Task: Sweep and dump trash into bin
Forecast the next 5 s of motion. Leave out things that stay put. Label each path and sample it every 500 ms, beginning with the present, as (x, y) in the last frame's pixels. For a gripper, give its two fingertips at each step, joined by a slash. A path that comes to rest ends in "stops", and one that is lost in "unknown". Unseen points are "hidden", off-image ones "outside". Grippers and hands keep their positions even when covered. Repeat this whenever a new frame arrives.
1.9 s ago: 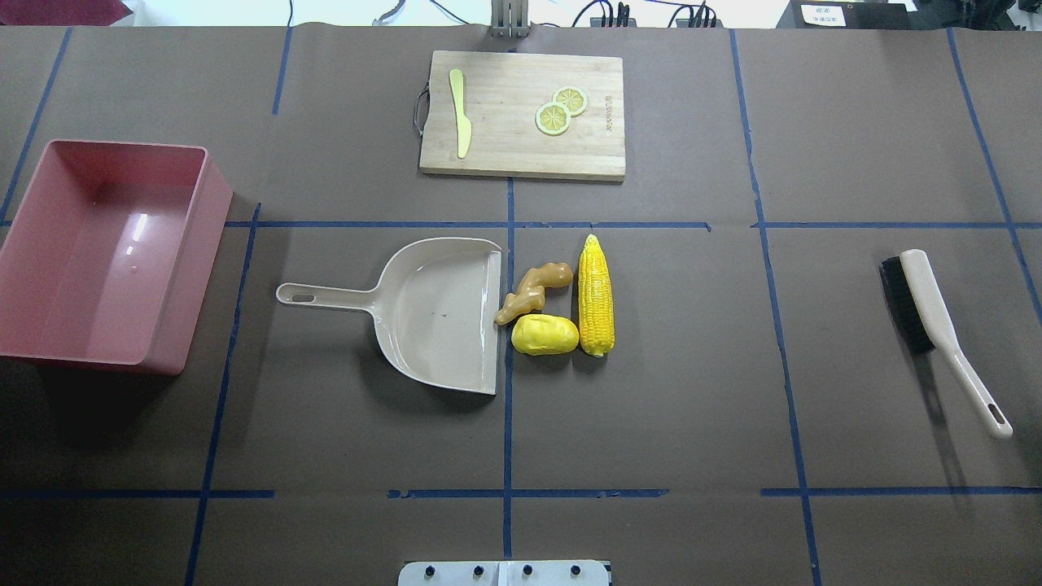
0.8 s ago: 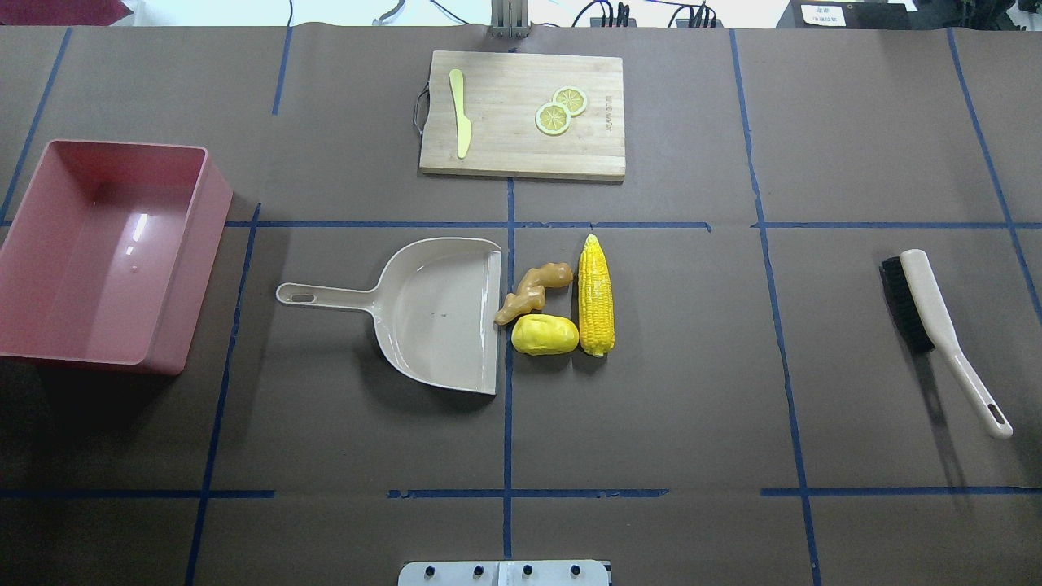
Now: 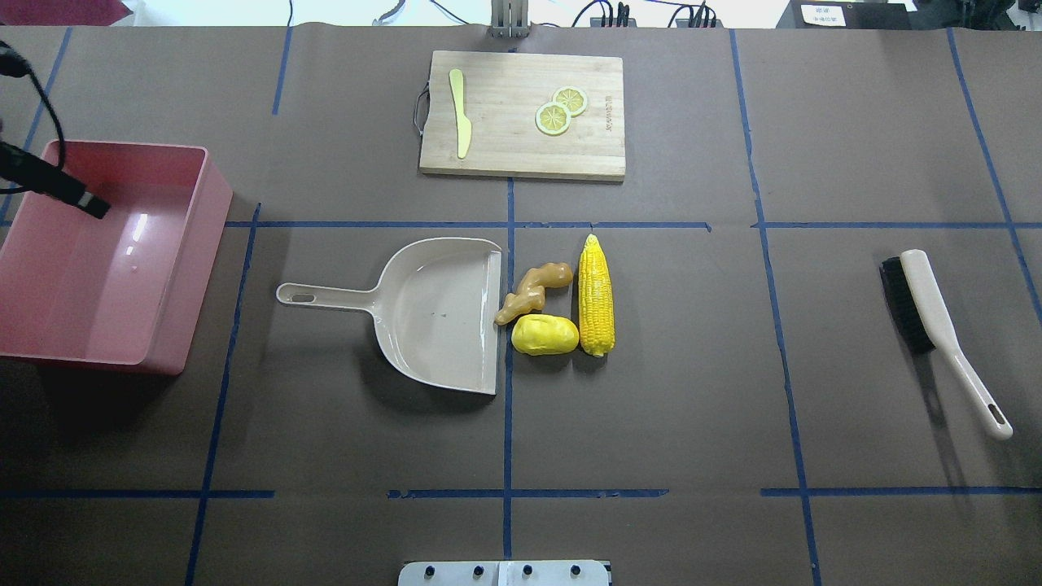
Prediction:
hand brush with black bristles: (935, 327) (935, 327) (935, 327) (935, 327) (935, 327) (917, 320) (866, 310) (812, 316) (771, 326) (742, 336) (711, 342)
robot's left gripper: (72, 201)/(110, 217) (219, 182)/(252, 213) (274, 205)/(303, 243) (324, 219)/(350, 261) (349, 231)/(375, 275) (372, 245)/(392, 296) (350, 247)/(354, 304) (335, 259)/(333, 316) (354, 297)/(349, 354) (364, 310)/(359, 361) (364, 307)/(363, 327)
robot's right gripper: outside (1008, 303)/outside (950, 348)/(1013, 351) (935, 380)/(997, 382) (930, 401)/(985, 399) (931, 396)/(948, 395) (873, 384)/(890, 382) (815, 388)/(832, 387) (774, 403)/(791, 401) (743, 418)/(761, 418) (706, 421)/(725, 421)

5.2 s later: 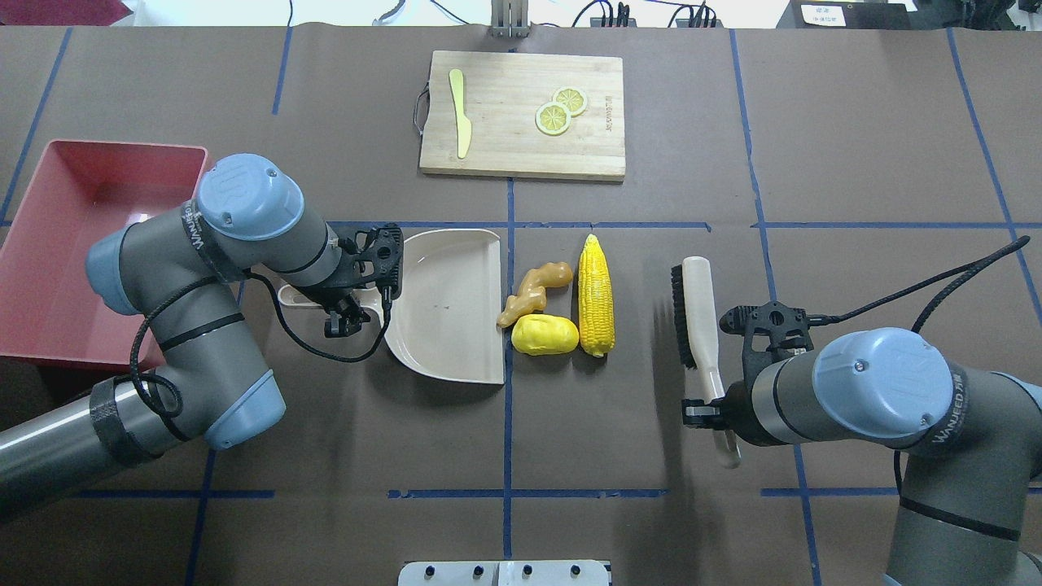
beige dustpan: (423, 304) (429, 299) (444, 295) (463, 293) (497, 298) (503, 299) (507, 293) (513, 272) (438, 229) (275, 163) (121, 119)
hand brush with black bristles: (702, 343) (662, 343) (635, 352) (606, 359) (569, 356) (561, 347) (592, 332) (687, 289) (768, 254) (833, 226) (889, 201)
yellow corn cob: (596, 298) (596, 298) (588, 298) (574, 298) (542, 290) (531, 288) (538, 283) (550, 261) (480, 218) (320, 154) (162, 113)
brown ginger root: (532, 291) (534, 291) (528, 288) (518, 284) (506, 265) (506, 263) (506, 259) (504, 241) (427, 200) (268, 136) (113, 91)
yellow lumpy potato: (545, 335) (545, 335) (538, 332) (525, 326) (499, 331) (492, 299) (498, 295) (507, 285) (433, 249) (270, 186) (109, 146)
robot's left gripper: (368, 303)/(366, 323) (373, 297)/(372, 317) (384, 293)/(383, 313) (406, 295)/(407, 315) (443, 306)/(446, 325) (451, 310)/(453, 329) (456, 306)/(459, 325) (458, 292)/(462, 312) (425, 252)/(431, 271) (253, 179)/(259, 198) (43, 166)/(47, 186)
robot's right gripper: (697, 421)/(715, 421) (657, 419)/(675, 419) (639, 431)/(657, 432) (598, 436)/(616, 437) (551, 430)/(570, 431) (539, 428)/(557, 429) (570, 411)/(589, 413) (669, 366)/(690, 370) (762, 342)/(783, 345) (838, 318)/(860, 318) (885, 283)/(907, 283)

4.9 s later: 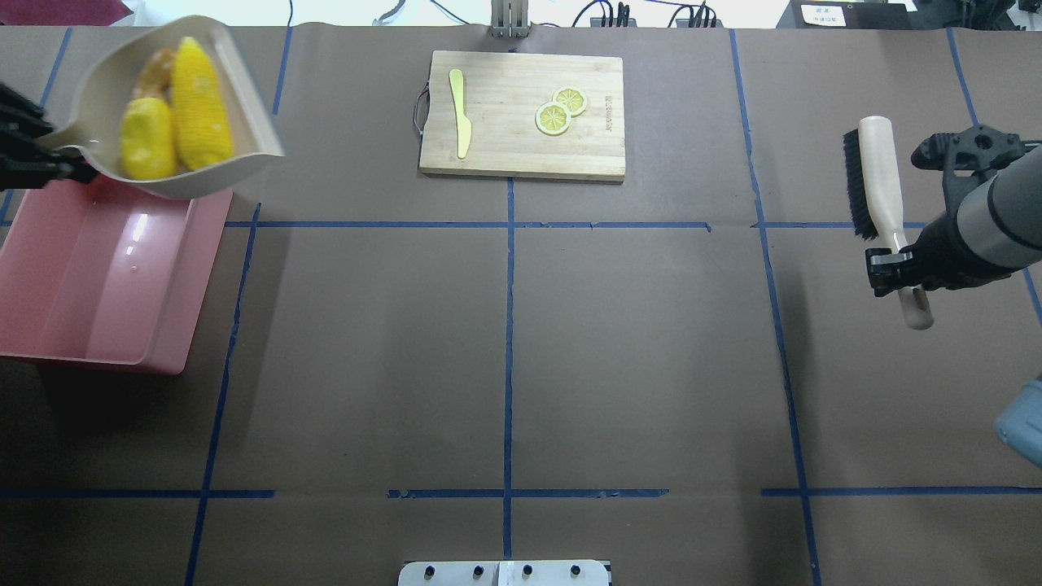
beige dustpan: (153, 114) (42, 129) (19, 124) (19, 138) (48, 121) (77, 102) (205, 158) (349, 305) (398, 329) (405, 334) (407, 335)
hand brush with black bristles: (882, 205) (904, 191) (906, 194) (899, 192) (894, 190) (890, 187) (881, 187) (868, 192) (865, 203) (893, 267) (913, 313)
yellow corn cob: (200, 106) (69, 129) (51, 136) (127, 212) (143, 247) (156, 279) (163, 298) (163, 298) hidden hidden hidden
brown ginger root: (150, 88) (24, 96) (4, 88) (54, 146) (101, 180) (148, 211) (174, 230) hidden hidden hidden hidden
yellow lumpy potato: (148, 138) (15, 162) (1, 161) (25, 190) (74, 195) (124, 198) (152, 201) hidden (151, 200) stops
robot's left gripper: (87, 162)/(92, 181) outside outside outside outside outside (136, 159)/(136, 182) (295, 297)/(292, 318) (347, 317)/(343, 338) (355, 318)/(350, 349) (344, 258)/(337, 318)
robot's right gripper: (876, 290)/(898, 291) (897, 274)/(918, 275) (898, 276)/(919, 277) (892, 274)/(913, 275) (885, 271)/(905, 272) (881, 268)/(901, 269) (871, 266)/(891, 267) (860, 272)/(880, 273) (859, 281)/(878, 282) (895, 343)/(913, 344) (924, 397)/(943, 397)

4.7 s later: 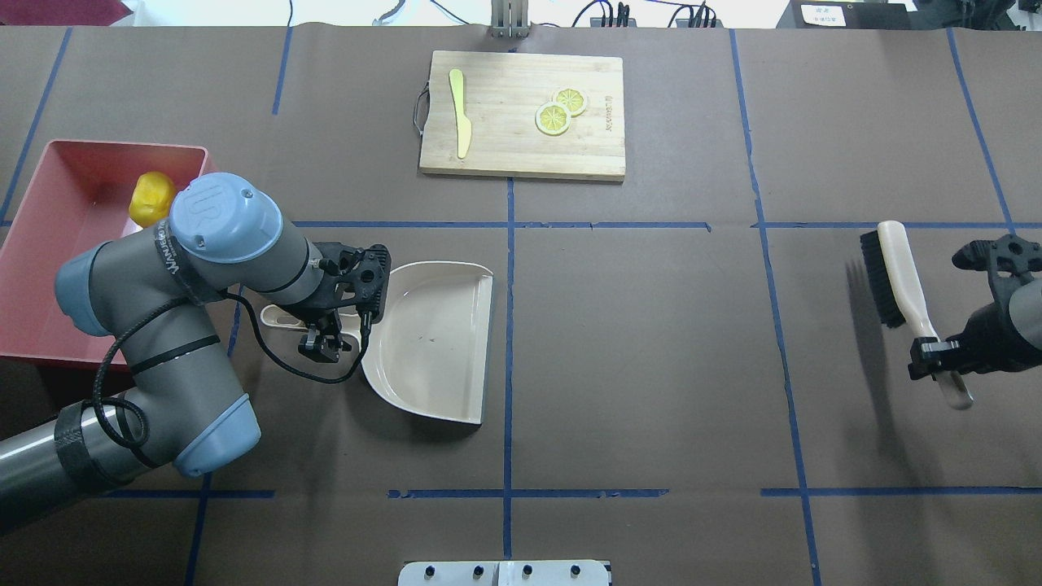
hand brush with black bristles: (907, 300) (919, 324) (932, 349) (936, 364) stops
robot's left gripper: (356, 298)/(347, 347) (318, 217)/(318, 278) (250, 168)/(258, 229) (108, 126)/(128, 186) outside outside outside outside outside outside outside
robot's right gripper: (910, 373)/(928, 373) (941, 414)/(960, 414) (956, 439)/(974, 439) (946, 447)/(982, 446) (982, 378)/outside outside outside outside outside outside outside

